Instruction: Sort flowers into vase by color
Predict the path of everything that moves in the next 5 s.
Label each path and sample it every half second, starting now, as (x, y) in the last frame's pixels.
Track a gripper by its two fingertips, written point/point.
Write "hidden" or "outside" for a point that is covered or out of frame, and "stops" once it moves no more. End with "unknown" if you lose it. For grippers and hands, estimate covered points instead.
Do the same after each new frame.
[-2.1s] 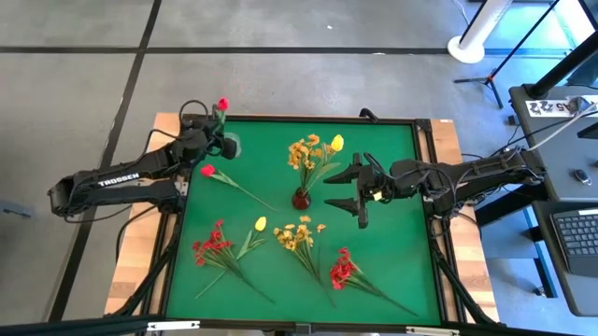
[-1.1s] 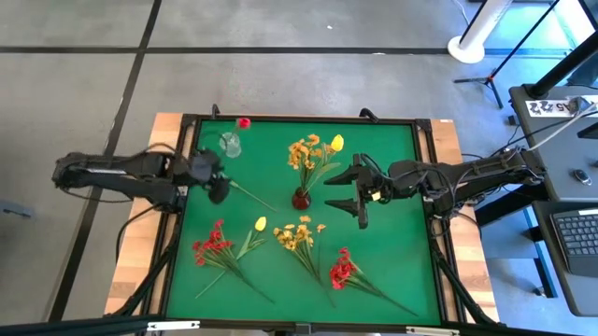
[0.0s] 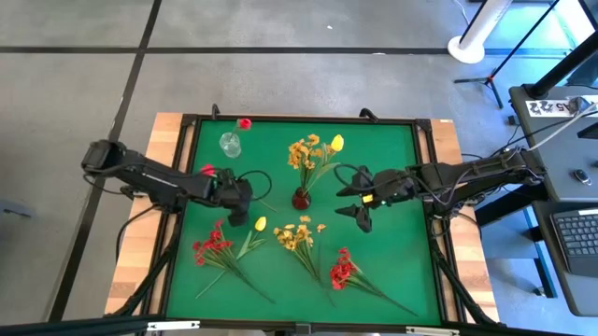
red tulip: (233, 185) (235, 188) (232, 192) (225, 192) (239, 206) (244, 208) (244, 208) (244, 208) (242, 199) (239, 185) (234, 175)
robot's left gripper: (243, 188)/(247, 201) (239, 180)/(243, 191) (240, 188)/(241, 191) (229, 186)/(229, 186) (248, 205)/(248, 205) (257, 208)/(257, 208) (257, 208)/(257, 208) (257, 208)/(257, 208) (248, 195)/(249, 201) (221, 195)/(223, 207) (214, 212)/(217, 224)
robot's right gripper: (335, 211)/(337, 196) (334, 211)/(335, 196) (334, 212)/(335, 196) (333, 211)/(334, 196) (326, 232)/(322, 209) (284, 221)/(284, 203) (284, 203)/(285, 196) (287, 200)/(287, 199) (290, 196)/(290, 196) (289, 197)/(289, 197) (289, 183)/(289, 183)

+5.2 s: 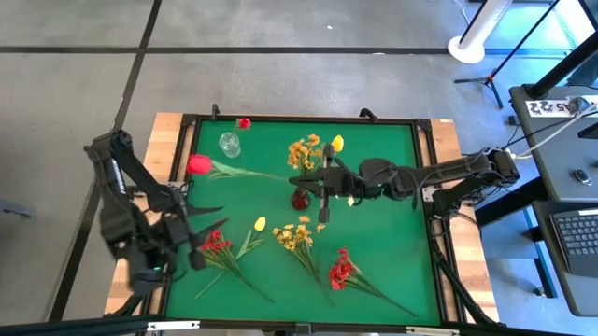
red tulip: (232, 171) (231, 177) (241, 177) (268, 169) (277, 166) (274, 167) (272, 166) (271, 166) (271, 163) (273, 157) (276, 154)
robot's left gripper: (223, 209)/(227, 219) (240, 202)/(244, 209) (267, 241)/(266, 247) (261, 209)/(260, 216) (265, 181)/(265, 187) (288, 176)/(290, 194) (287, 163)/(287, 181) (286, 160)/(285, 178) (294, 161)/(294, 179) (294, 162)/(294, 175) (294, 169)/(294, 169)
robot's right gripper: (290, 182)/(290, 182) (289, 185)/(289, 185) (290, 188)/(290, 188) (307, 187)/(307, 187) (321, 185)/(321, 185) (318, 187)/(318, 187) stops

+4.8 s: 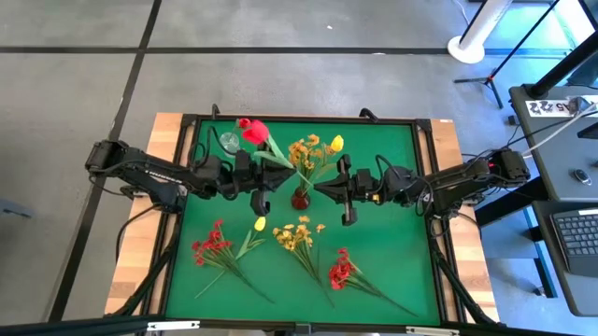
red tulip: (274, 152) (279, 157) (242, 147) (203, 124) (209, 109) (216, 103) (220, 109) (224, 116) (234, 124) (238, 128) (238, 128)
robot's left gripper: (294, 168)/(294, 170) (297, 172)/(297, 172) (264, 165)/(264, 165) (214, 130)/(214, 130) (211, 111)/(211, 111) (219, 108)/(219, 108) (223, 114)/(223, 114) (222, 121)/(225, 123) (213, 124)/(224, 131) (225, 156)/(233, 165) (226, 210)/(226, 224)
robot's right gripper: (314, 188)/(314, 188) (319, 191)/(318, 183) (338, 190)/(336, 172) (336, 191)/(335, 174) (336, 191)/(335, 174) (335, 192)/(334, 176) (335, 192)/(334, 175) (335, 192)/(334, 176) (335, 192)/(334, 176) (335, 200)/(332, 184) (320, 229)/(317, 211)

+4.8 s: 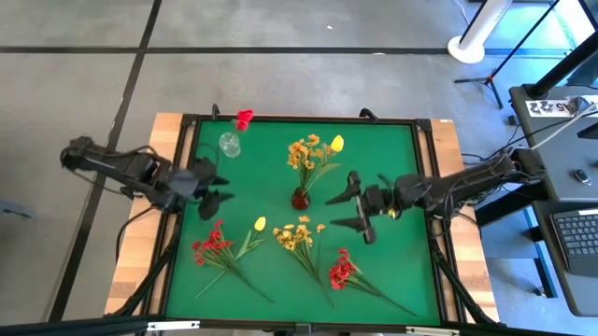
red flower bunch: (226, 260) (225, 260) (224, 260) (219, 256) (221, 239) (236, 212) (242, 203) (242, 205) (240, 206) (235, 208) (232, 198)
robot's left gripper: (230, 184)/(233, 197) (228, 243)/(225, 258) (233, 262)/(228, 276) (230, 264)/(229, 268) (232, 247)/(232, 247) (250, 223)/(250, 223) (256, 220)/(256, 220) (260, 218)/(260, 218) (260, 217)/(260, 218) (234, 231)/(236, 238) (214, 242)/(215, 252)
robot's right gripper: (330, 221)/(325, 204) (317, 228)/(314, 210) (316, 227)/(314, 210) (316, 227)/(314, 210) (312, 238)/(307, 220) (282, 243)/(282, 225) (276, 232)/(278, 217) (278, 232)/(279, 225) (279, 228)/(279, 228) (276, 226)/(276, 226) (274, 219)/(274, 219)

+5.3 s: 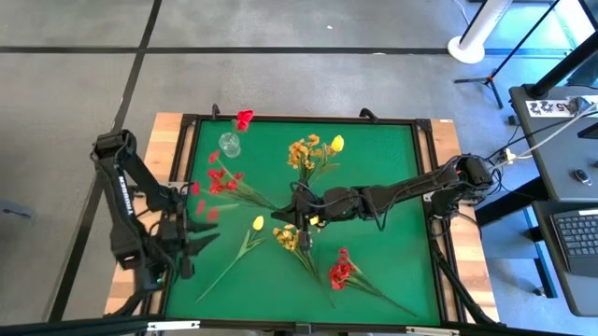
red flower bunch: (230, 191) (229, 192) (229, 193) (230, 195) (235, 198) (235, 198) (237, 199) (237, 199) (235, 211) (241, 217) (237, 187)
robot's left gripper: (218, 226)/(219, 234) (225, 213)/(227, 219) (235, 201)/(238, 206) (263, 218)/(265, 225) (245, 214)/(242, 222) (264, 201)/(260, 218) (286, 201)/(285, 220) (285, 206)/(285, 208) (271, 200)/(271, 200) (251, 188)/(251, 188) (271, 190)/(271, 190)
robot's right gripper: (271, 216)/(271, 216) (271, 217)/(271, 217) (271, 219)/(271, 218) (271, 220)/(271, 220) (282, 219)/(282, 218) (281, 218)/(281, 218) (281, 219)/(281, 219) (282, 220)/(282, 218) (287, 225)/(287, 209) (305, 223)/(303, 206) (307, 227)/(306, 209)

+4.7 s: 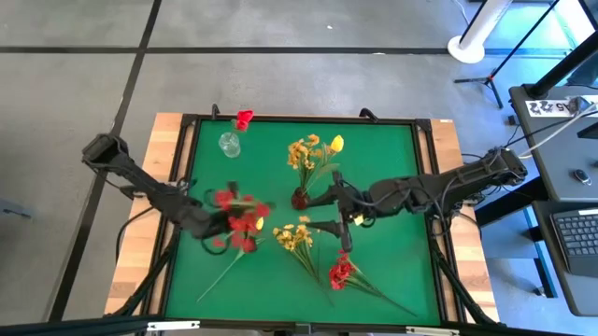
red flower bunch: (243, 219) (233, 166) (212, 144) (199, 125) (216, 119) (225, 120) (230, 123) stops
robot's left gripper: (274, 204)/(274, 204) (252, 174)/(252, 174) (214, 134)/(214, 135) (212, 126)/(212, 126) (225, 124)/(225, 125) (227, 127)/(233, 131) (215, 137)/(226, 145) (225, 176)/(231, 187) (232, 213)/(233, 226) (227, 245)/(230, 258) (231, 254)/(235, 266)
robot's right gripper: (306, 225)/(304, 207) (308, 227)/(306, 209) (307, 225)/(306, 207) (307, 225)/(306, 207) (308, 225)/(307, 208) (307, 225)/(307, 208) (307, 226)/(306, 208) (307, 228)/(307, 212) (333, 248)/(335, 234) (345, 268)/(347, 254) (343, 264)/(345, 249)

